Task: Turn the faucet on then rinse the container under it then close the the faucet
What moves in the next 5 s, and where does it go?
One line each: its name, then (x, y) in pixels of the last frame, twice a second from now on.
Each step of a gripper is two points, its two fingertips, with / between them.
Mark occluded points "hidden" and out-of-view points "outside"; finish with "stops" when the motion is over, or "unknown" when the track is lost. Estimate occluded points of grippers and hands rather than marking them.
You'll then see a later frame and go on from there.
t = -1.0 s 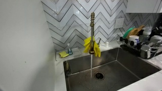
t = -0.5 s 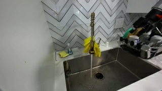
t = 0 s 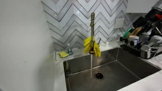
gripper: (137, 36)/(130, 33) (120, 41)/(115, 37) (110, 40)/(105, 36) (105, 39)/(101, 36) (102, 39)/(98, 35) (100, 39)/(97, 34) (99, 39)/(96, 33) (99, 38)/(96, 33) (105, 34)/(101, 29) (116, 28)/(112, 24) (128, 25)/(125, 21)

